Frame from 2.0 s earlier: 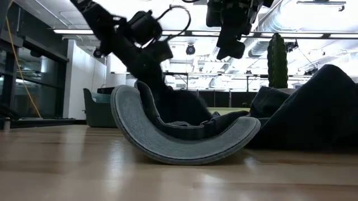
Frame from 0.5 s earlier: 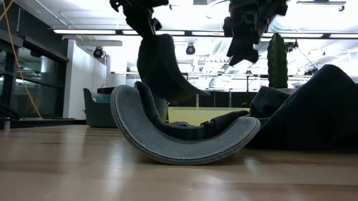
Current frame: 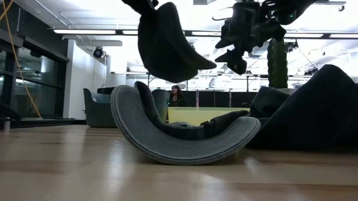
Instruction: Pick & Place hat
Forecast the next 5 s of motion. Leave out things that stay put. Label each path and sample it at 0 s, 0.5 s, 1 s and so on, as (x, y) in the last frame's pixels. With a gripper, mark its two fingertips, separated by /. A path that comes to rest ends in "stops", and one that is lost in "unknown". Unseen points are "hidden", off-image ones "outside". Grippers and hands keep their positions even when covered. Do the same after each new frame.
dark baseball cap: (169, 45) (173, 37) (172, 39) (172, 39) (172, 39) (171, 38) (170, 38) (171, 40) (171, 41) (171, 39) (171, 35)
robot's left gripper: (156, 22)/(156, 22) (161, 16)/(161, 16) (161, 17)/(161, 17) (161, 17)/(161, 17) (161, 17)/(161, 17) (161, 17)/(161, 17) (161, 17)/(161, 17) (161, 17)/(161, 17) (161, 17)/(161, 17) (161, 17)/(161, 17) (166, 13)/(166, 13)
robot's right gripper: (216, 47)/(215, 60) (211, 37)/(211, 57) (202, 45)/(203, 66) (198, 41)/(199, 61) (193, 44)/(194, 65) (180, 37)/(180, 57) (182, 41)/(183, 62) (182, 48)/(184, 67) (184, 58)/(186, 69) (185, 58)/(185, 59) (185, 57)/(185, 58)

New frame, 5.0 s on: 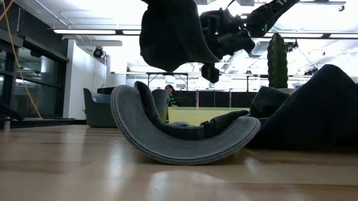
dark baseball cap: (171, 35) (170, 42) (162, 56) (173, 33) (186, 10) hidden hidden hidden hidden hidden hidden
robot's left gripper: (166, 13)/(166, 13) (153, 16)/(154, 15) (122, 7)/(129, 7) (121, 18)/(130, 16) outside outside outside outside outside outside outside
robot's right gripper: (185, 57)/(185, 58) (184, 57)/(184, 58) (179, 55)/(179, 56) (192, 27)/(192, 28) outside outside outside outside outside outside outside

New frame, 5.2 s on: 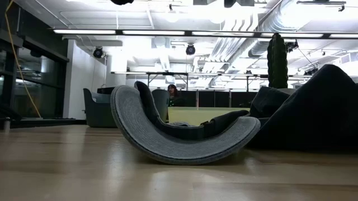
dark baseball cap: hidden hidden hidden hidden hidden hidden (200, 0) (191, 2) (183, 4) (162, 17) (154, 41)
robot's left gripper: outside outside outside outside outside outside outside outside outside (150, 12)/(150, 12) (142, 39)/(142, 39)
robot's right gripper: outside outside outside outside outside outside outside outside/(213, 8) (236, 3)/(237, 14) (250, 12)/(252, 22) (248, 10)/(251, 21)

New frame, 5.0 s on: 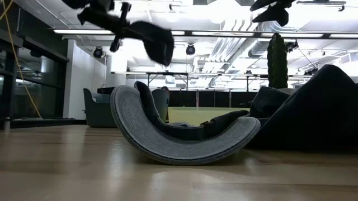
dark baseball cap: (154, 41) (142, 65) (140, 71) (143, 76) (142, 79) (137, 86) (133, 90) (132, 90) (132, 91) (126, 102) (126, 102)
robot's left gripper: (142, 39)/(142, 39) (125, 64)/(125, 64) (130, 67)/(130, 67) (134, 73)/(134, 73) (134, 76)/(134, 76) (128, 82)/(134, 76) (127, 68)/(130, 65) (136, 68)/(136, 68) (127, 89)/(127, 89) (116, 107)/(116, 107) (120, 100)/(120, 100)
robot's right gripper: (248, 10)/(251, 21) (248, 13)/(252, 23) (241, 23)/(246, 32) (240, 23)/(244, 32) (240, 22)/(244, 32) (240, 23)/(245, 32) (242, 24)/(246, 34) (242, 25)/(247, 35) (241, 27)/(246, 37) stops

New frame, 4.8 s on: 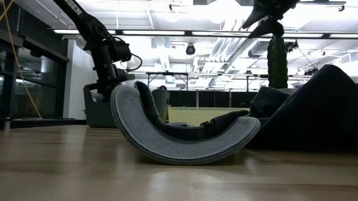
robot's left gripper: (116, 107)/(116, 107) (121, 90)/(121, 90) (132, 82)/(132, 82) (152, 72)/(152, 72) (167, 59)/(167, 59) (178, 54)/(178, 54) (177, 60)/(177, 60) (185, 41)/(185, 41) (187, 32)/(187, 32) stops
robot's right gripper: (241, 28)/(246, 38) (241, 27)/(246, 37) (248, 30)/(251, 40) (266, 23)/(263, 37) (295, 28)/(285, 46) (306, 62)/(291, 78) (281, 64)/(272, 78) (285, 90)/(278, 103) (280, 79)/(274, 97) (264, 78)/(263, 95) (265, 88)/(268, 106)

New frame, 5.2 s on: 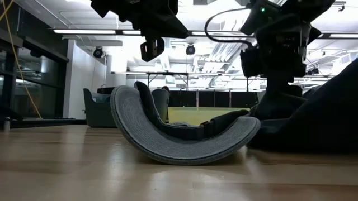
black baseball cap: (313, 116) (313, 122) (311, 117) (305, 103) (290, 80) (268, 55) hidden hidden hidden hidden hidden
robot's left gripper: (187, 32)/(187, 32) (186, 32)/(186, 32) (187, 32)/(187, 32) (186, 30)/(186, 30) (187, 35)/(187, 35) (172, 33)/(172, 33) (176, 30)/(176, 30) (187, 1)/(187, 1) outside outside outside
robot's right gripper: (270, 99)/(273, 115) (274, 104)/(276, 114) (272, 103)/(272, 104) (278, 81)/(278, 82) (248, 52)/(248, 53) (244, 29)/(244, 30) outside outside outside outside outside

